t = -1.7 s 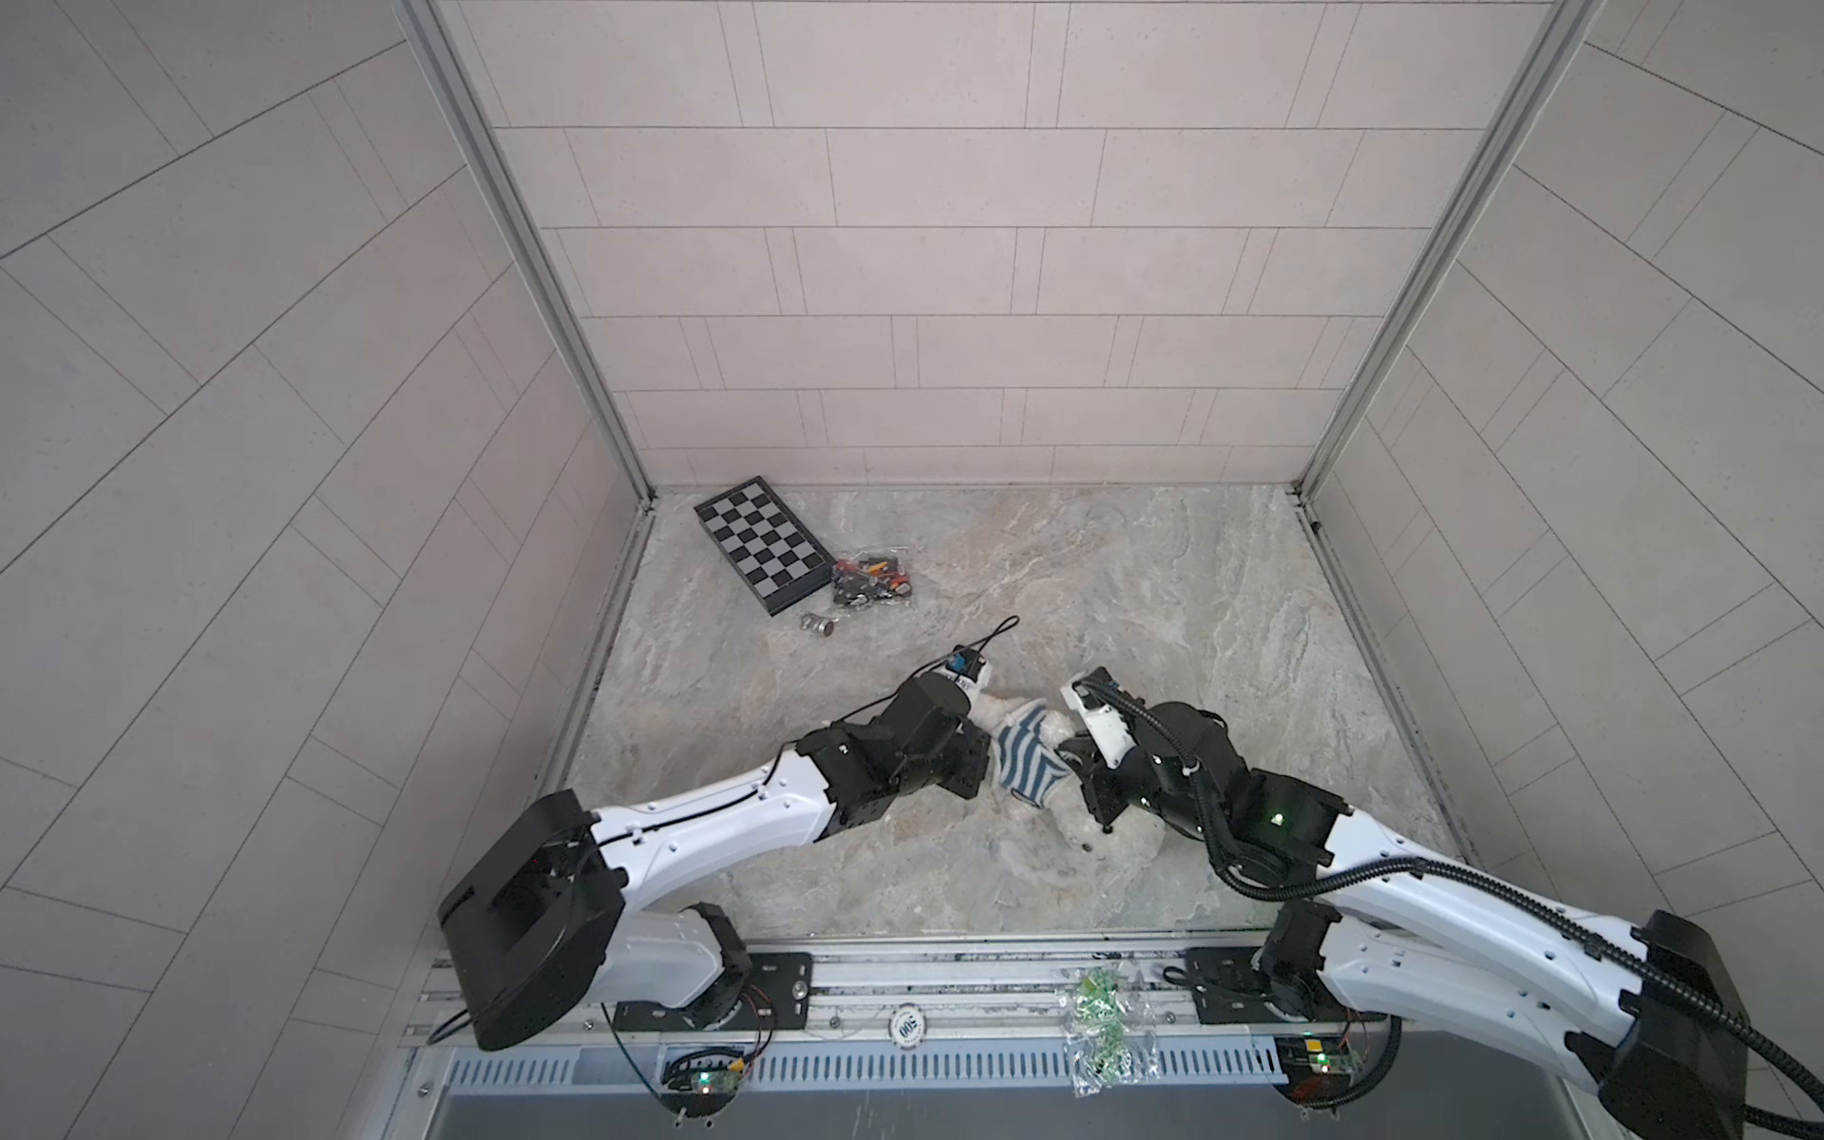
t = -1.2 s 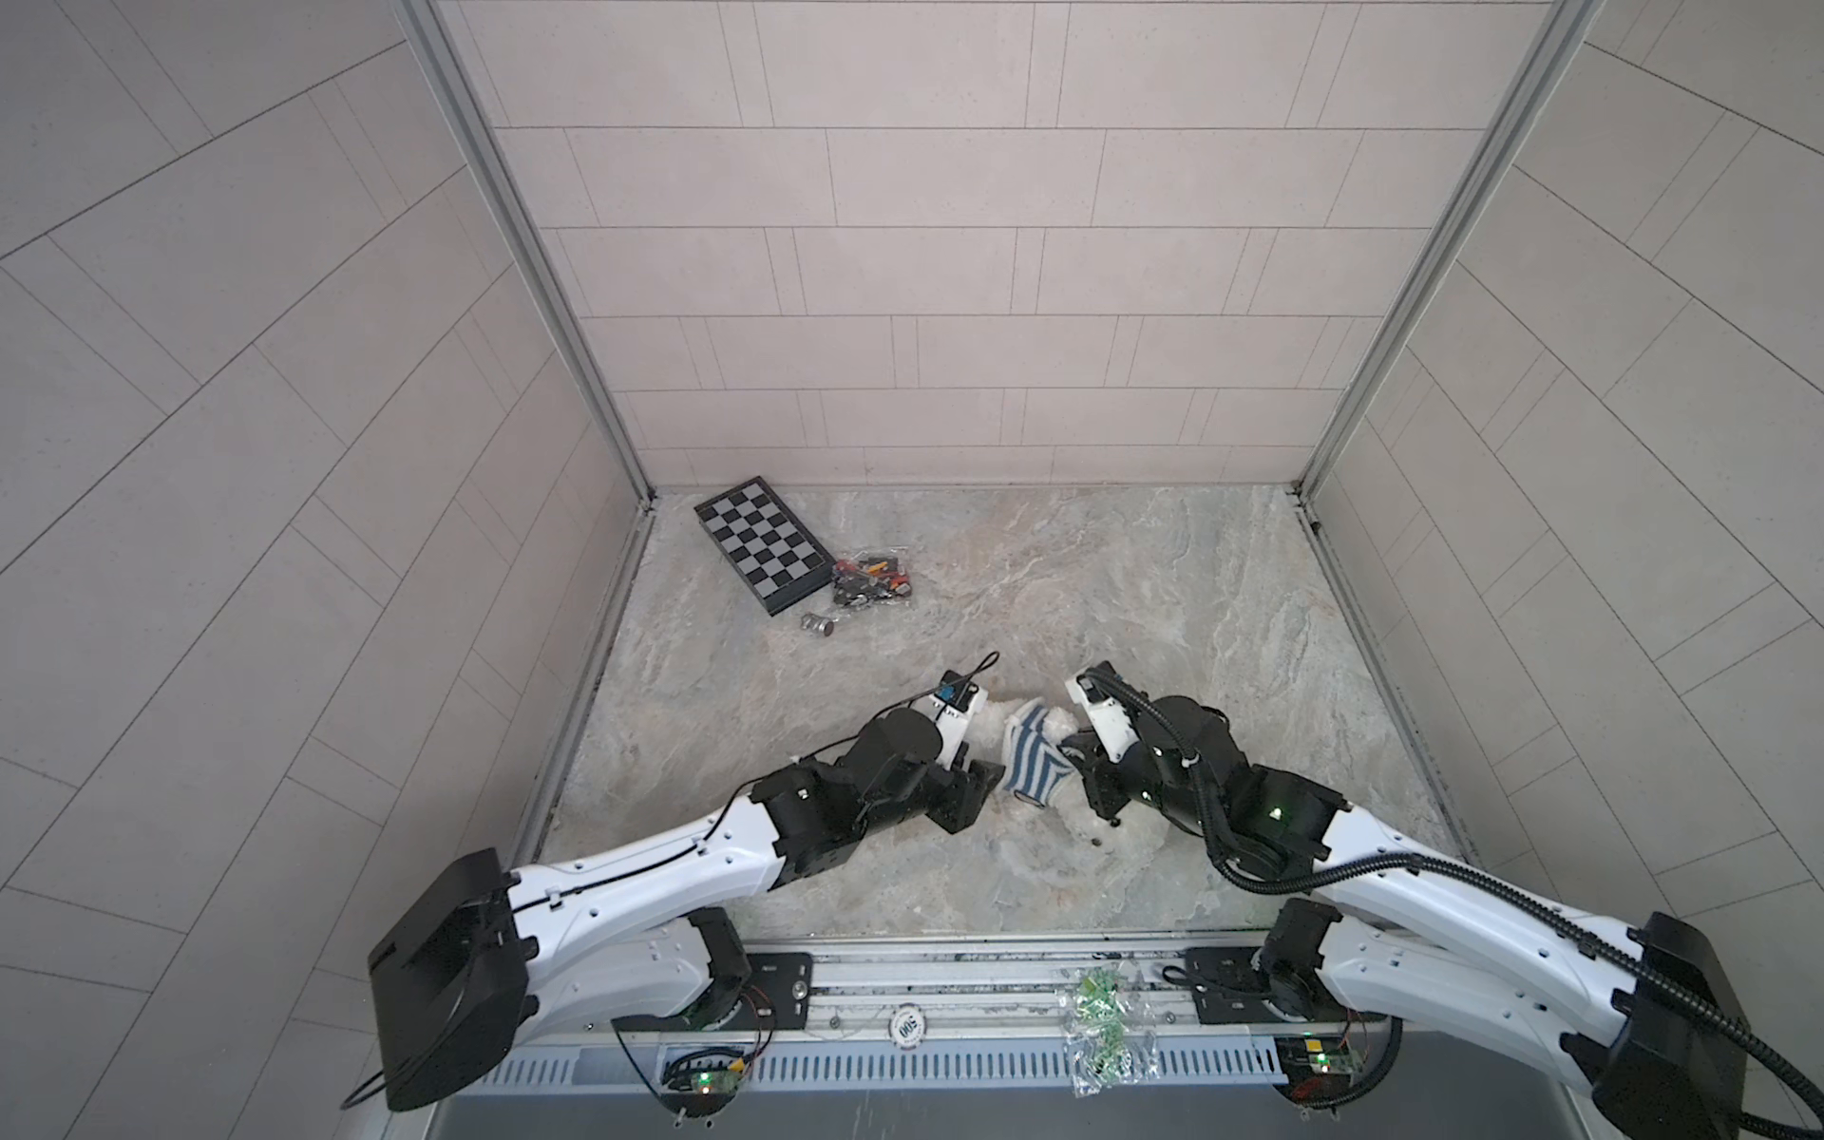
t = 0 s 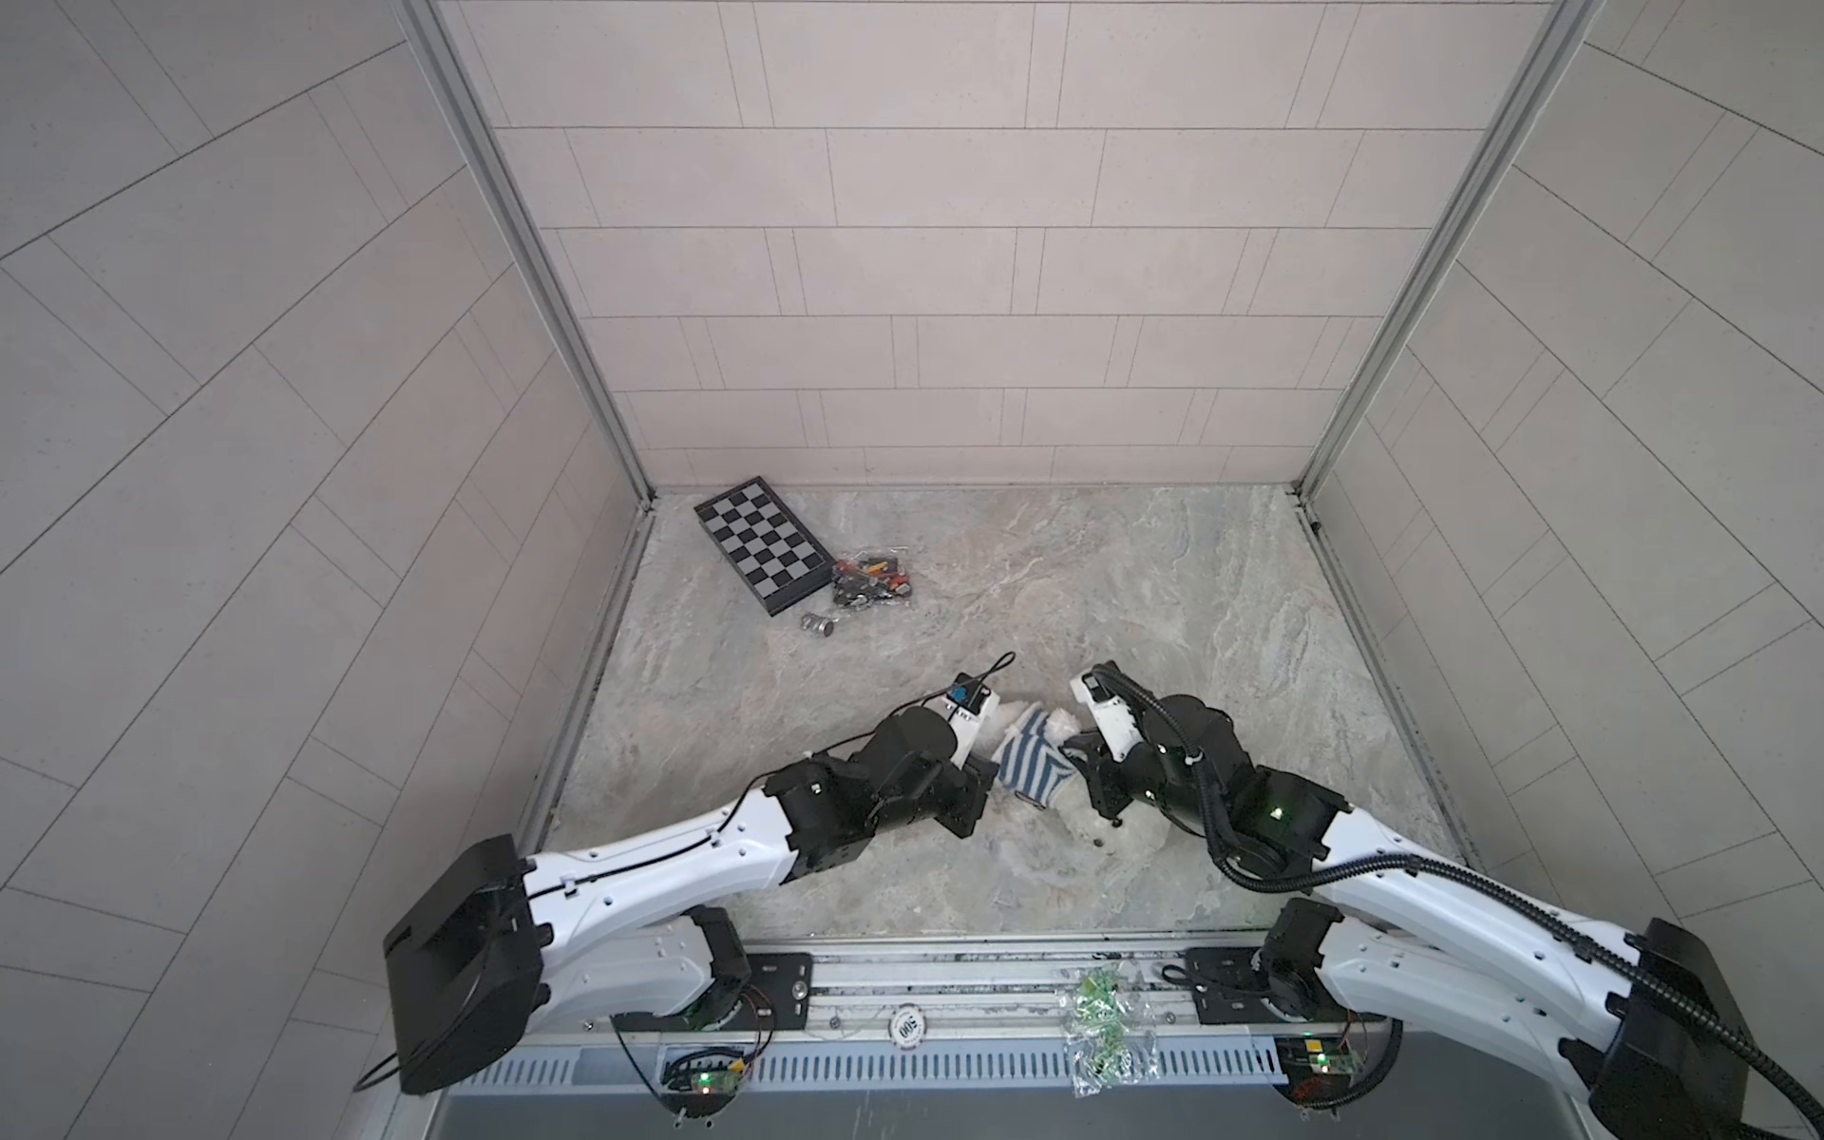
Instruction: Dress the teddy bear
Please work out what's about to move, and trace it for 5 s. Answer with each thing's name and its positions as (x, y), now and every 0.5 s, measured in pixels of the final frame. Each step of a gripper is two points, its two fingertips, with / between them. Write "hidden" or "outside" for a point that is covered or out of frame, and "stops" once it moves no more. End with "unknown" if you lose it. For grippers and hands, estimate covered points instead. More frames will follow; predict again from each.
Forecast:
white teddy bear: (1049, 764) (1046, 755) (1046, 744) (1044, 736) (1038, 726) stops
blue and white striped shirt: (1035, 758) (1035, 747) (1035, 738) (1028, 732) (1019, 723) stops
left gripper: (1003, 775)/(998, 761) (1000, 755)/(995, 741) (1009, 738)/(1003, 724) (1003, 732)/(997, 718) (993, 724)/(989, 710) (988, 720)/(985, 706) (983, 715)/(979, 701) (979, 715)/(974, 701) (987, 737)/(979, 724) stops
right gripper: (1060, 747)/(1072, 738) (1066, 732)/(1077, 724) (1077, 732)/(1094, 718) (1114, 767)/(1135, 759) (1115, 781)/(1139, 773) (1097, 776)/(1122, 768) (1095, 766)/(1121, 760) stops

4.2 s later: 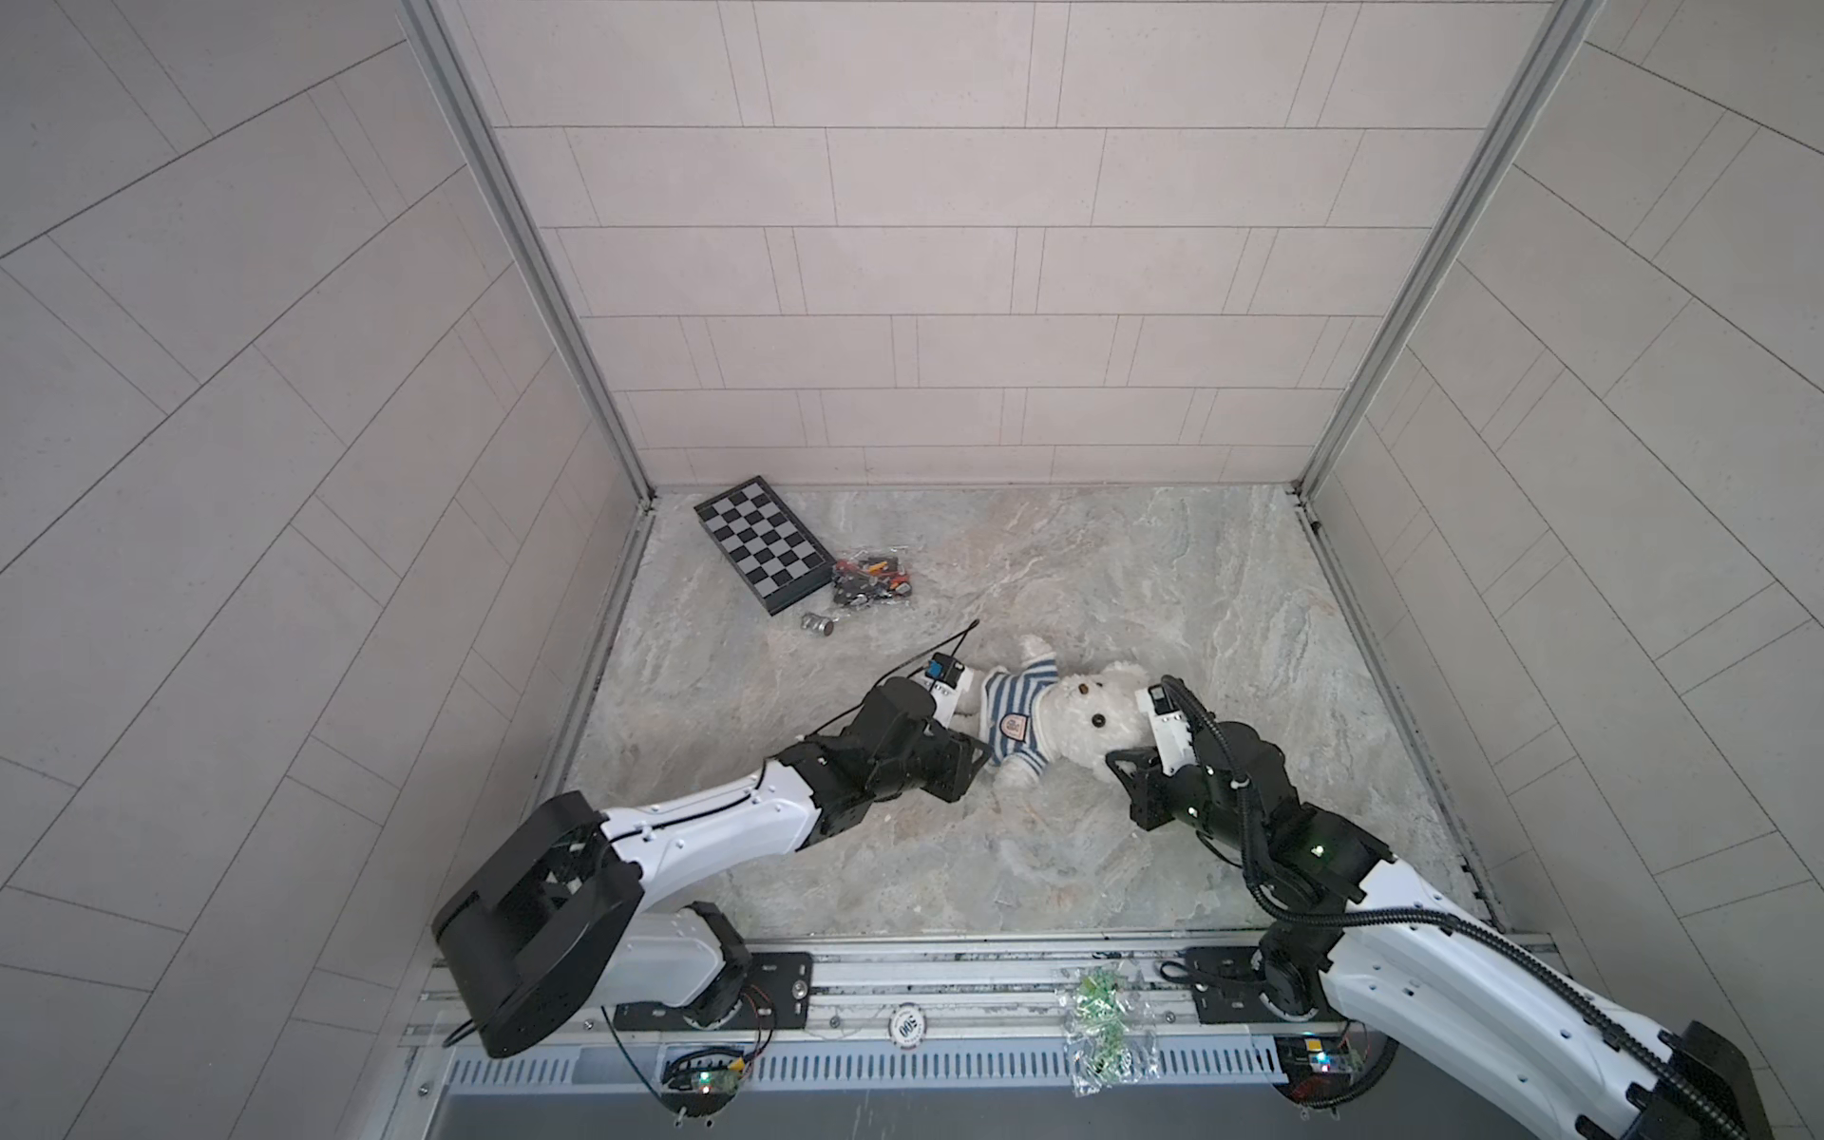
left gripper: (995, 755)/(986, 744) (992, 741)/(986, 730) (997, 751)/(991, 740) (1014, 767)/(1006, 755) (1029, 780)/(1020, 769) (1030, 774)/(1022, 764) (1031, 768)/(1023, 759) (1032, 779)/(1023, 769) (1033, 791)/(1024, 780) stops
right gripper: (1103, 755)/(1126, 750) (1106, 761)/(1126, 752) (1107, 758)/(1128, 751) (1108, 755)/(1130, 749) (1108, 752)/(1131, 746) (1102, 745)/(1127, 737) (1095, 739)/(1123, 728) (1076, 758)/(1098, 747) (1058, 773)/(1075, 762) stops

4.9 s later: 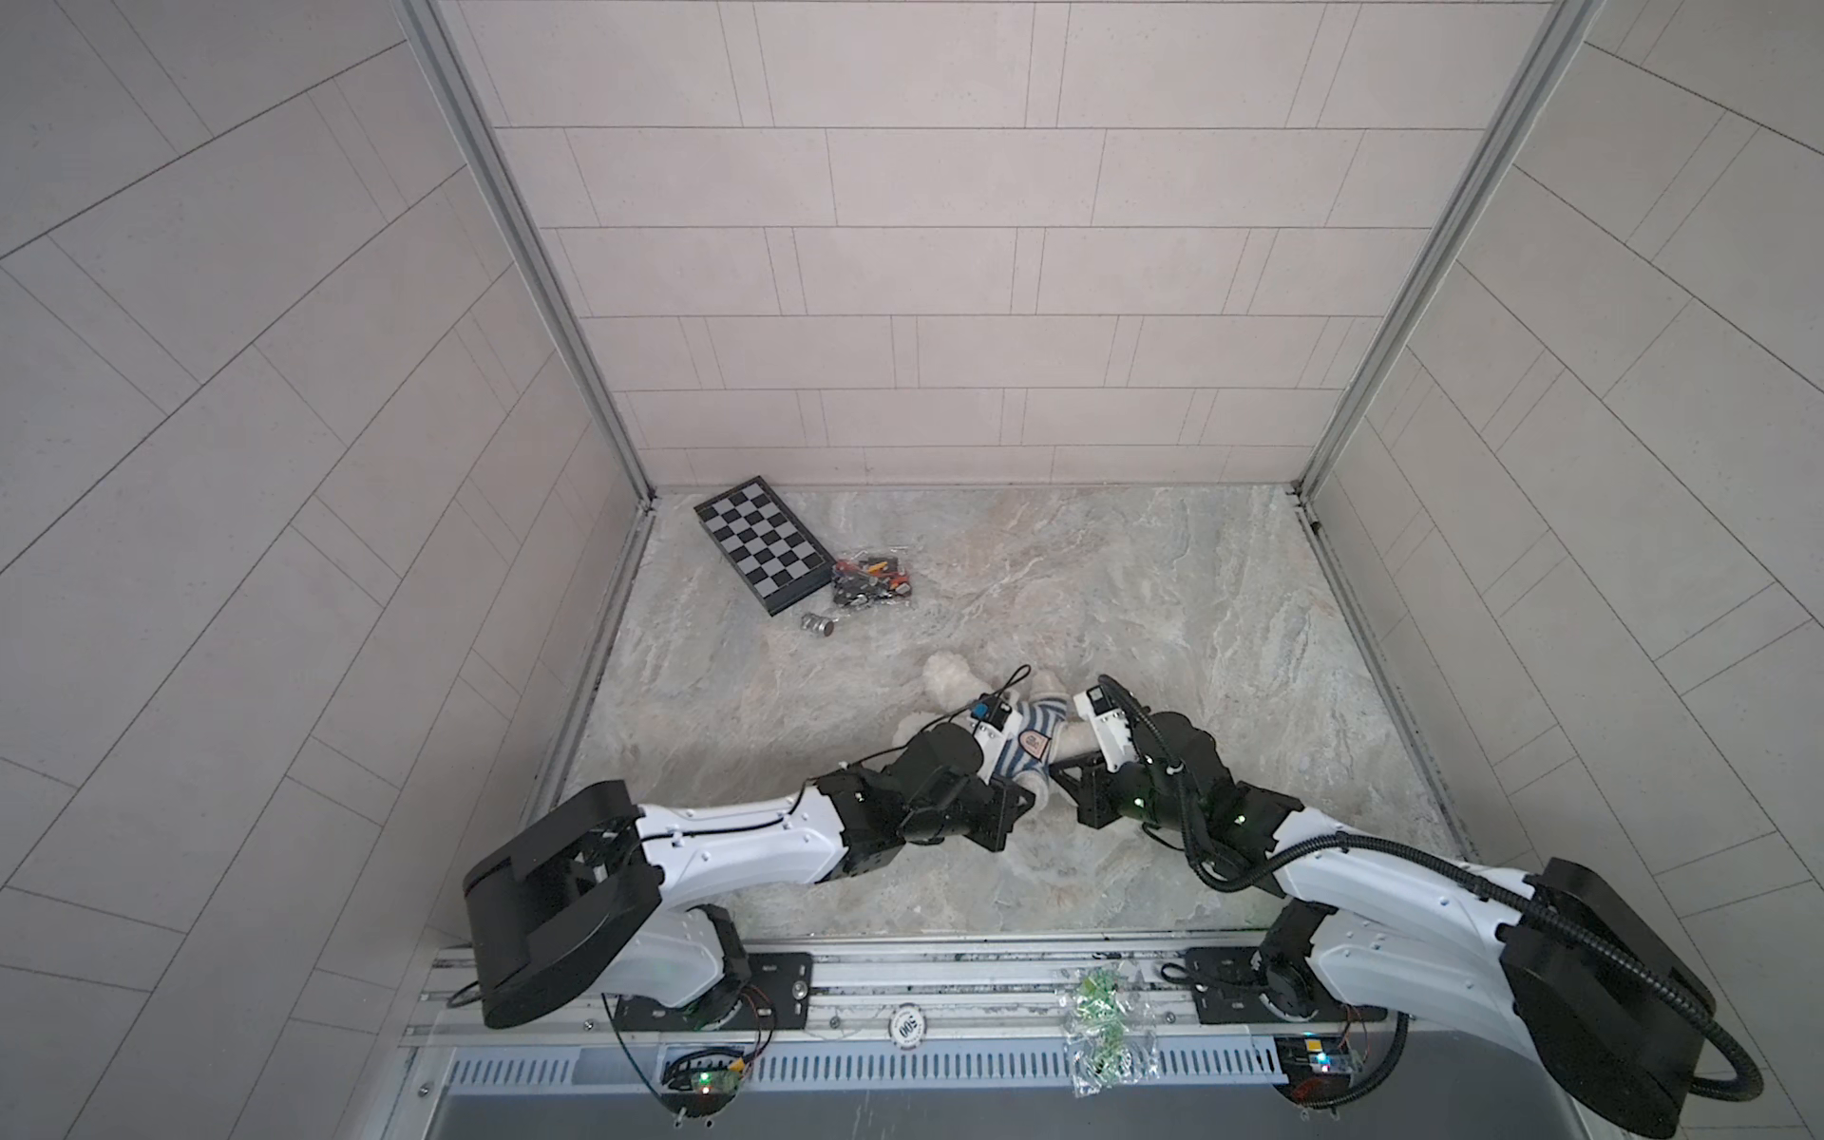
white teddy bear: (1029, 741) (1028, 748) (1027, 755) (1024, 761) stops
blue and white striped shirt: (1029, 738) (1027, 745) (1025, 752) (1021, 758) (1012, 758) (1003, 768) (1002, 774) stops
right gripper: (1046, 767)/(1060, 758) (1050, 766)/(1066, 755) (1054, 765)/(1072, 752) (1057, 771)/(1077, 756) (1052, 800)/(1074, 783) (1043, 794)/(1063, 780) (1044, 788)/(1063, 775) (1046, 782)/(1063, 771) (1061, 771)/(1078, 762) (1058, 776)/(1078, 761) (1026, 820)/(1055, 793)

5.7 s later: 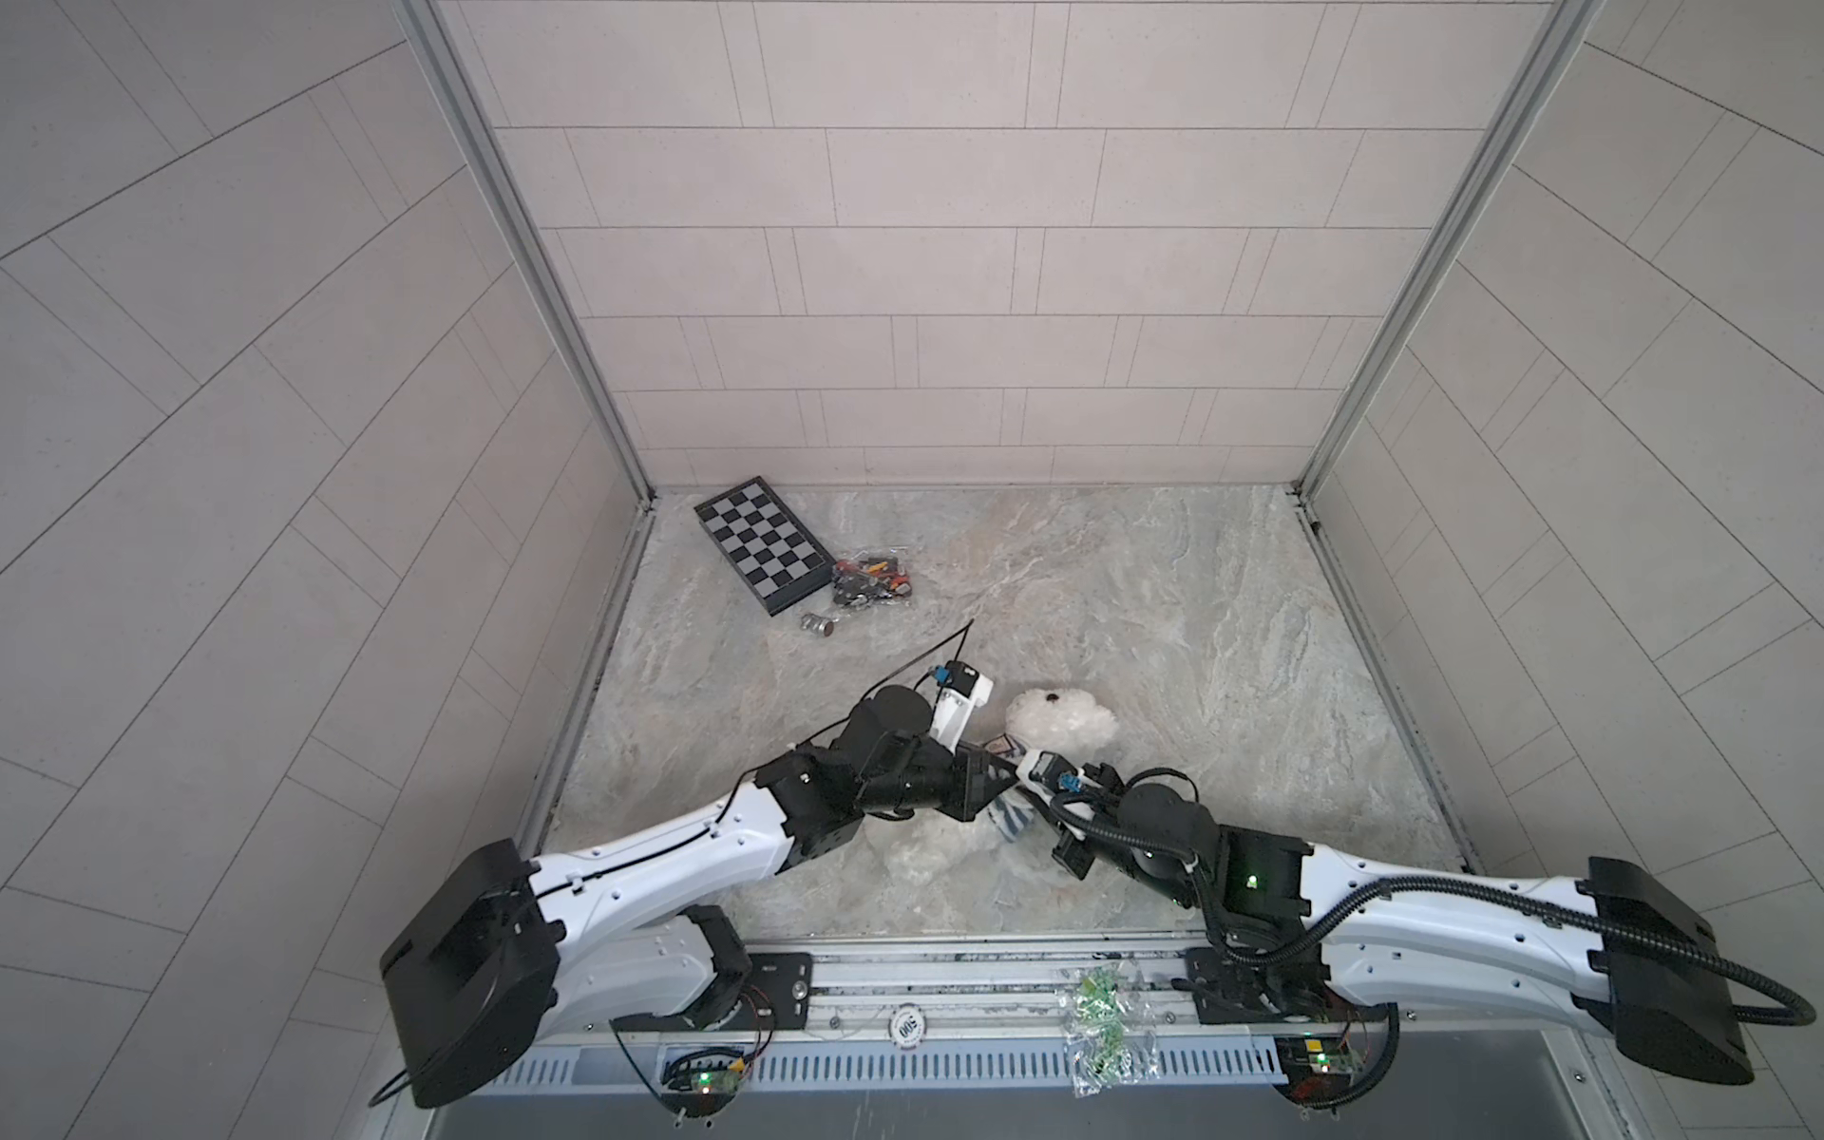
white teddy bear: (1012, 772) (1021, 769) (1027, 767) (1030, 768) (1035, 777) (1038, 774) (1041, 762) (1044, 754) (1048, 749) (1043, 758) (1037, 767)
blue and white striped shirt: (1012, 787) (1015, 779) (1020, 775) (1027, 776) (1030, 781) (1032, 776) (1032, 762) (1033, 751) (1039, 746) (1031, 758) (1023, 769)
right gripper: (1026, 795)/(1040, 778) (1026, 768)/(1042, 758) (1026, 753)/(1043, 747) (1029, 756)/(1046, 748) (1045, 759)/(1062, 753) (1051, 748)/(1066, 744) (1047, 729)/(1061, 726) stops

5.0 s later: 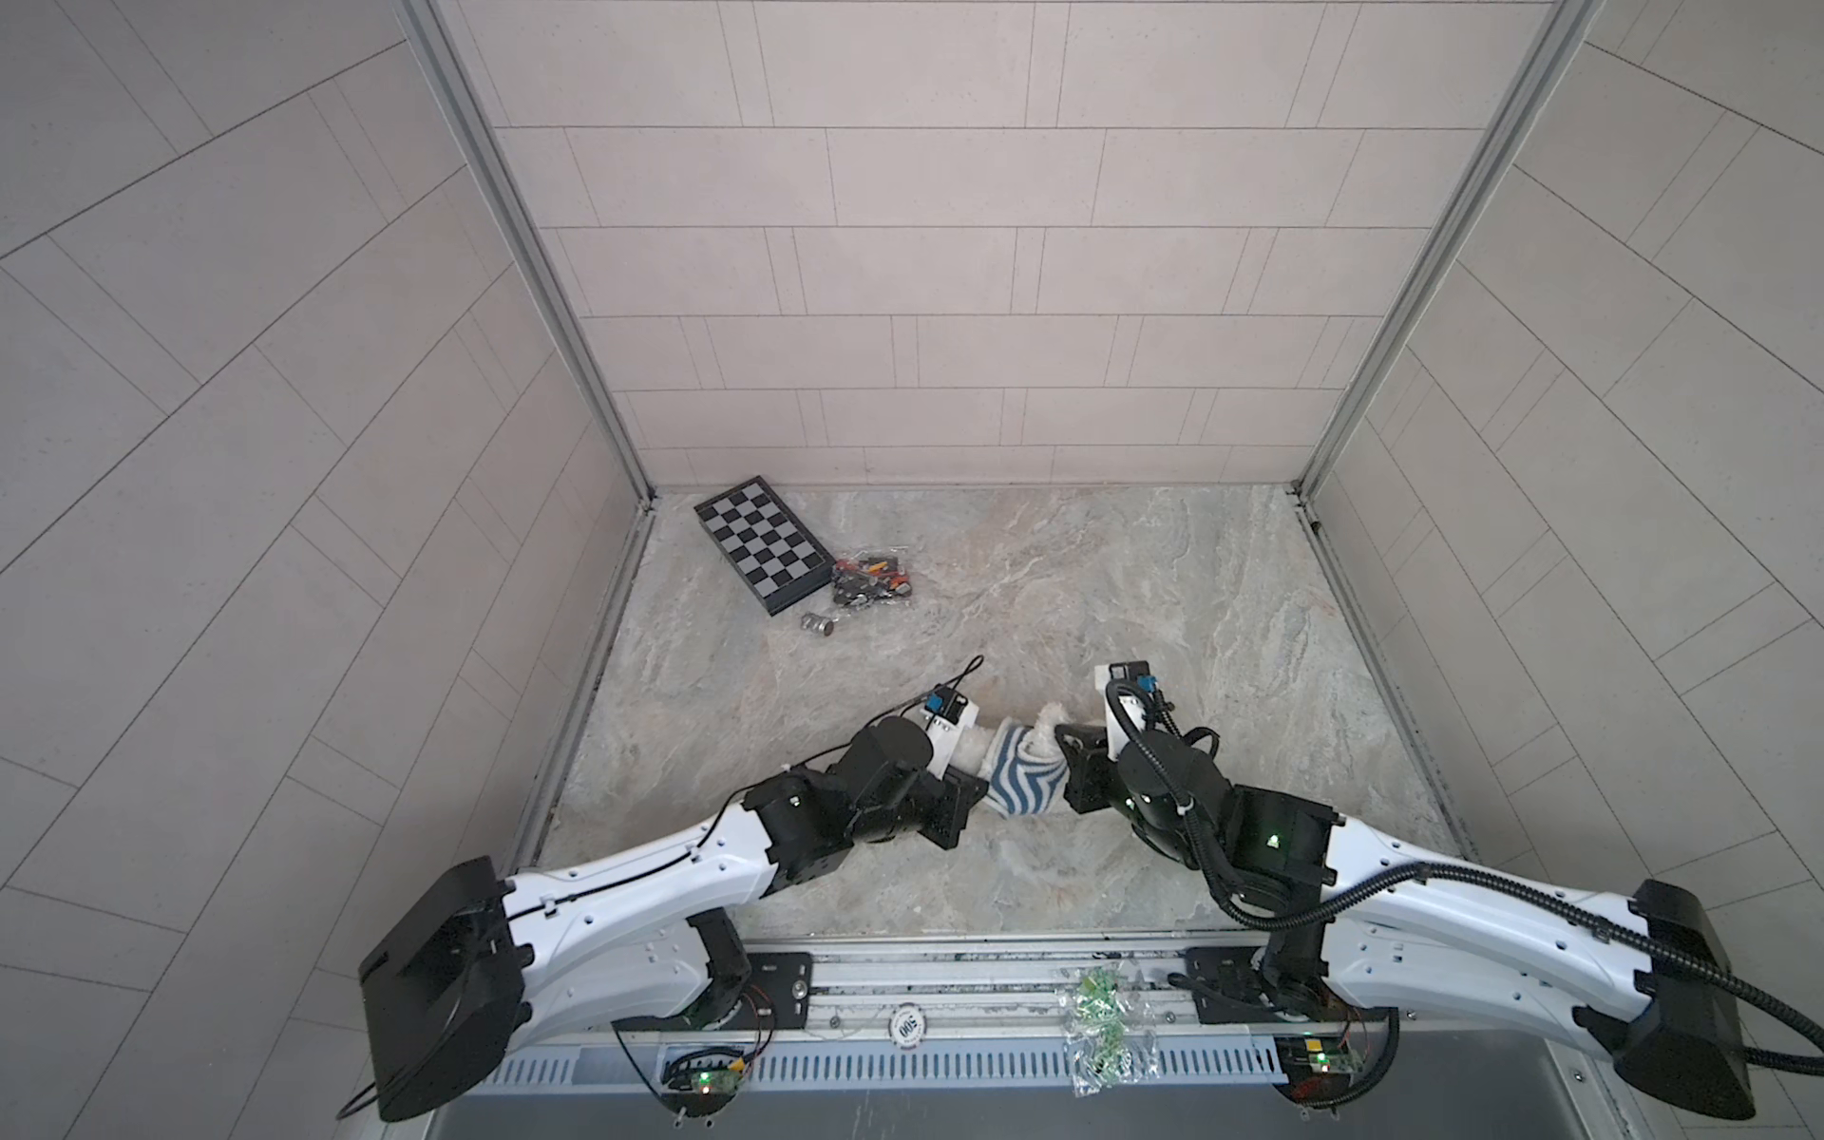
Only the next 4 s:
white teddy bear: (1037, 767) (1032, 764) (1000, 750) (1020, 807) (1062, 785) stops
blue and white striped shirt: (1023, 769) (1020, 767) (989, 750) (1017, 807) (1065, 779) (1074, 764) (1057, 764) stops
left gripper: (992, 787)/(983, 778) (992, 789)/(983, 781) (946, 752)/(935, 744) (938, 767)/(923, 752) (955, 770)/(939, 757) (954, 753)/(933, 744) (883, 690)/(859, 708) (830, 661)/(779, 677) (792, 644)/(707, 650)
right gripper: (1054, 730)/(1066, 724) (1043, 724)/(1057, 721) (995, 715)/(1006, 707) (1037, 781)/(1052, 772) (1128, 775)/(1146, 769) (1150, 742)/(1166, 735) (1145, 701)/(1171, 705) (1175, 683)/(1229, 693) (1203, 670)/(1285, 681)

